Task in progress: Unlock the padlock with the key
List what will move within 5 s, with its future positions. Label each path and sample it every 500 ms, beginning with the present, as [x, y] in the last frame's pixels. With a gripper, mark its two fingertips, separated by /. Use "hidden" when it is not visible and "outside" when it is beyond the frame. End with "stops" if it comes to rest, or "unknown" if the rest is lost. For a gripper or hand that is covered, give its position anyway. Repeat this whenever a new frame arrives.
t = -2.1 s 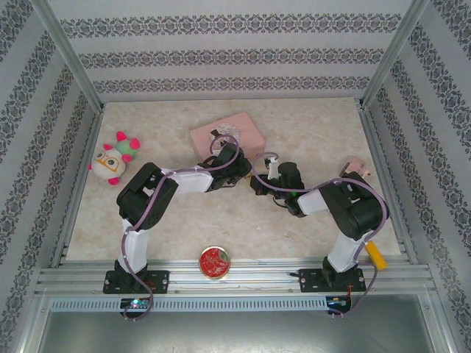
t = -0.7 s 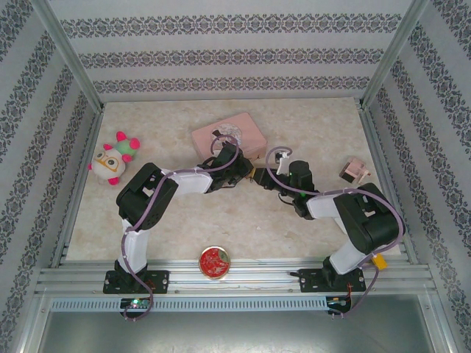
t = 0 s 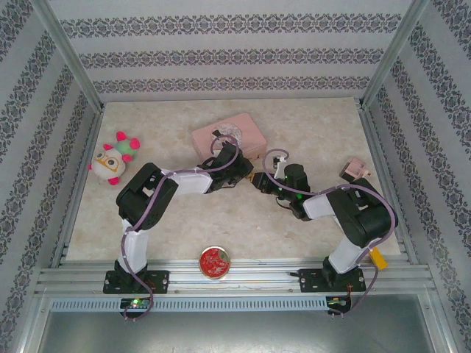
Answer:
pink tin box: [229, 141] [229, 141] [229, 141] [227, 140] [223, 139] [221, 137] stops
brass padlock: [246, 168] [246, 168] [246, 168] [244, 168] [242, 166] [240, 164] [239, 164] stops
small metal key: [250, 176] [250, 176] [250, 176] [248, 176] [247, 175] [245, 174] [244, 174] [242, 172] [241, 171] stops
robot's left gripper: [246, 171]/[250, 168] [246, 171]/[250, 168] [246, 171]/[250, 168] [244, 170]/[248, 167] [241, 168]/[245, 165] [243, 166]/[248, 161] [244, 175]/[254, 166] [232, 175]/[246, 161] [224, 165]/[233, 156] [230, 163]/[238, 156] [231, 162]/[236, 158]
robot's right gripper: [252, 176]/[256, 177] [252, 179]/[255, 179] [251, 177]/[252, 178] [249, 177]/[249, 177] [247, 174]/[247, 175] [243, 169]/[243, 169] [242, 171]/[242, 171] [242, 169]/[242, 169] stops

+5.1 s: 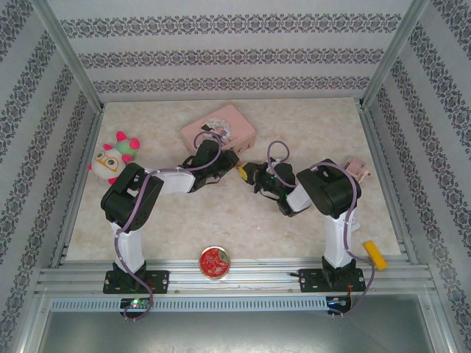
robot's left gripper: [231, 162]/[236, 158] [233, 160]/[234, 159] [233, 161]/[233, 160] [234, 164]/[234, 164] [235, 169]/[236, 169] [237, 170]/[237, 170] [237, 170]/[237, 170] [237, 170]/[237, 170] [237, 171]/[237, 170] [236, 171]/[237, 171] [233, 168]/[234, 168]
robot's right gripper: [240, 167]/[240, 167] [241, 166]/[240, 168] [248, 175]/[249, 179] [249, 178]/[252, 180] [245, 180]/[251, 179] [238, 181]/[247, 177] [238, 184]/[247, 179] [237, 181]/[245, 177] [241, 180]/[244, 178] [243, 179]/[243, 179] [240, 174]/[240, 174]

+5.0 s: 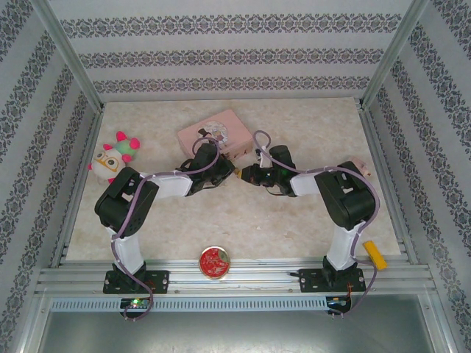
pink tin box: [216, 140] [214, 138] [213, 137] [213, 137] [214, 138] [216, 139] [216, 139] [217, 140] [226, 149] stops
brass padlock: [233, 167] [233, 165] [232, 165] [233, 167] [232, 167] [230, 167] [232, 168] [235, 170] [240, 176] stops
small metal key: [237, 174] [238, 174] [235, 174] [233, 176] [232, 177] [231, 177] [233, 178] [235, 179] [241, 188] [238, 188] [236, 188]
robot's left gripper: [233, 168]/[234, 168] [234, 174]/[240, 167] [229, 176]/[243, 161] [217, 164]/[233, 152] [196, 162]/[214, 149] [189, 161]/[209, 149] [192, 163]/[211, 151] [193, 163]/[212, 151] [195, 160]/[214, 150] [200, 158]/[221, 151] [192, 161]/[214, 154]
robot's right gripper: [240, 174]/[240, 174] [240, 172]/[240, 172] [238, 168]/[240, 169] [236, 170]/[241, 172] [231, 164]/[241, 164] [227, 171]/[239, 168] [229, 172]/[238, 169] [234, 171]/[235, 171] [241, 183]/[243, 182] [238, 182]/[239, 183] [236, 181]/[238, 182]

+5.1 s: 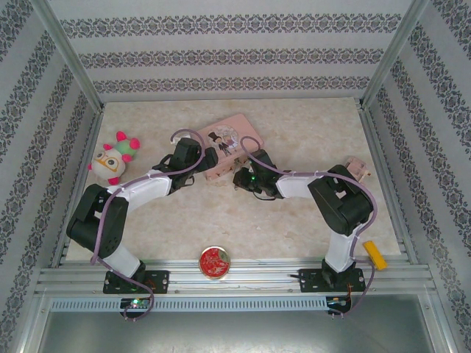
pink tin box: [228, 147] [227, 145] [227, 143] [224, 141] [223, 140] [224, 140] [224, 140] [224, 140] [225, 139] [234, 133] [242, 127]
brass padlock: [238, 176] [238, 174] [237, 173] [237, 168] [237, 165] [244, 155] [254, 164] [268, 174] [281, 175] [285, 177] [290, 178]
small metal key: [236, 188] [236, 184] [235, 181] [234, 176] [234, 172] [241, 162] [250, 172] [267, 185] [281, 186] [286, 187] [291, 188]
robot's left gripper: [188, 162]/[211, 155] [187, 163]/[210, 157] [187, 164]/[210, 157] [187, 164]/[210, 157] [188, 164]/[211, 157] [188, 164]/[210, 158] [185, 166]/[207, 159] [178, 158]/[200, 149] [192, 156]/[210, 145] [208, 137]/[221, 128] [213, 125]/[224, 118]
robot's right gripper: [236, 180]/[238, 180] [237, 176]/[239, 177] [235, 173]/[237, 175] [236, 168]/[237, 169] [236, 164]/[237, 166] [243, 155]/[244, 157] [252, 162]/[253, 163] [269, 179]/[271, 180] [281, 179]/[283, 179] [283, 181]/[286, 181] [290, 182]/[293, 182]

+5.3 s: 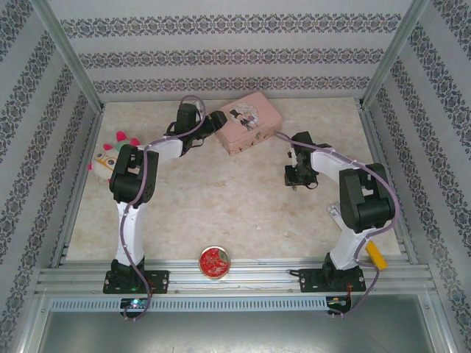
pink tin box: [247, 123] [247, 123] [247, 123] [244, 124] [240, 137] [238, 142] stops
robot's left gripper: [213, 125]/[224, 118] [212, 125]/[224, 118] [212, 127]/[223, 120] [212, 129]/[223, 122] [207, 136]/[215, 130] [192, 138]/[210, 130] [138, 156]/[165, 151] [132, 168]/[159, 167] [135, 168]/[161, 167] [144, 164]/[168, 166] [143, 164]/[167, 166]
robot's right gripper: [290, 183]/[297, 183] [287, 160]/[300, 160] [279, 109]/[290, 112] [269, 113]/[277, 115] [264, 135]/[272, 137] [273, 146]/[285, 149] [307, 155]/[335, 161] [319, 165]/[347, 171] [321, 167]/[348, 171] [312, 164]/[338, 165] [306, 163]/[331, 164]

